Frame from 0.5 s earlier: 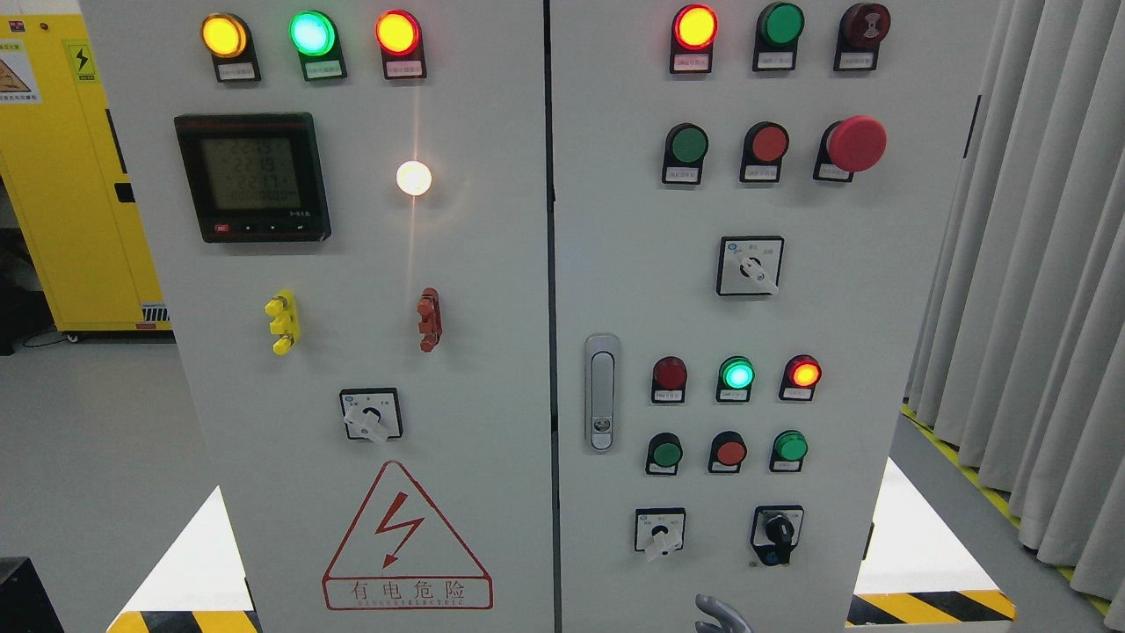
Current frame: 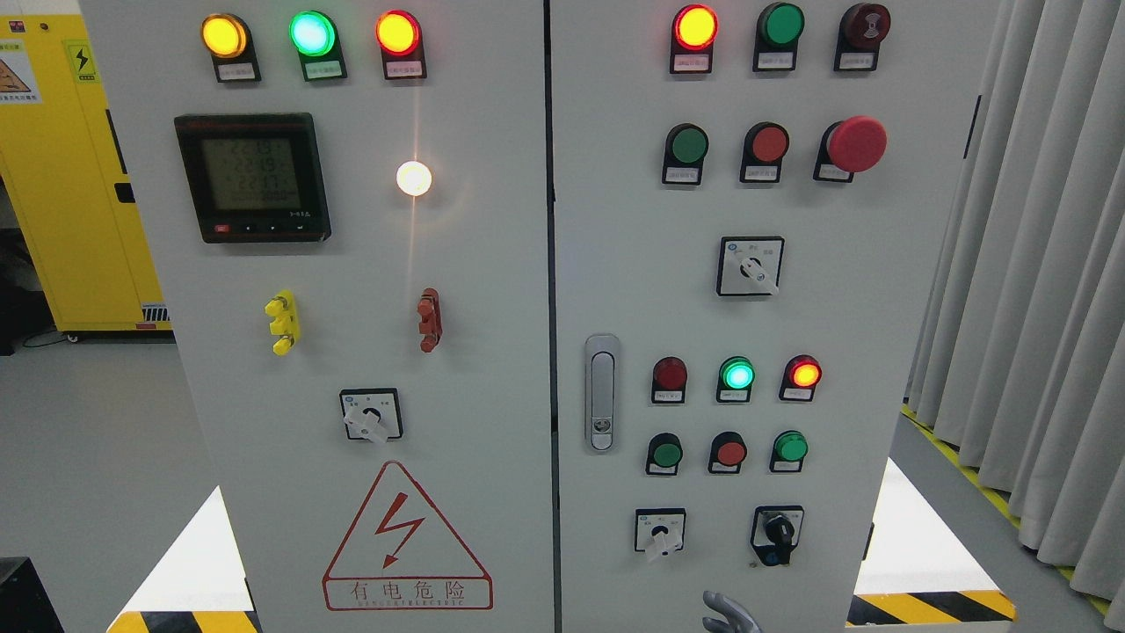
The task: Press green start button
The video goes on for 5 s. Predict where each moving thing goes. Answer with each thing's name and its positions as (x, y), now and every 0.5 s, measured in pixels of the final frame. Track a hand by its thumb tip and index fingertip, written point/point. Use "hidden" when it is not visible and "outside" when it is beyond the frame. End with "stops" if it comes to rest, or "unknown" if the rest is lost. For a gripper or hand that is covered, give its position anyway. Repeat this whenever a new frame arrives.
grey robot hand: (705, 631)/(705, 594) (701, 631)/(701, 596) (698, 631)/(696, 598) (689, 631)/(689, 573) (680, 610)/(687, 505) (680, 578)/(681, 478) (676, 556)/(673, 464) (673, 546)/(665, 460) (671, 541)/(662, 458) stops

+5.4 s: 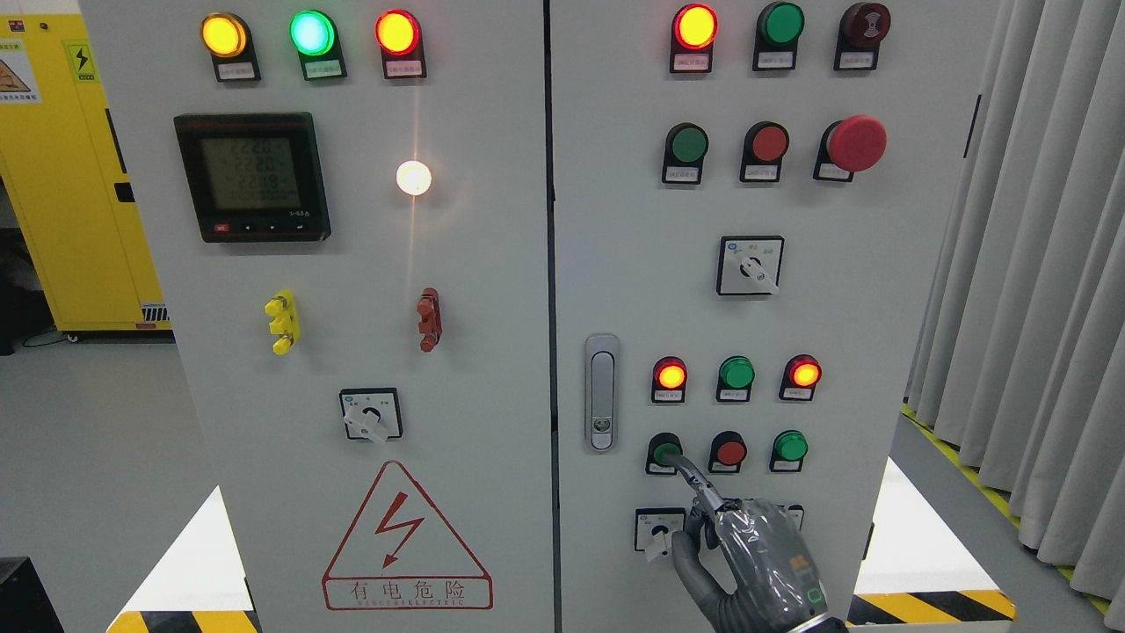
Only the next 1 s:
grey robot hand: (678, 535)/(668, 457) (678, 567)/(673, 484) (677, 600)/(678, 510)

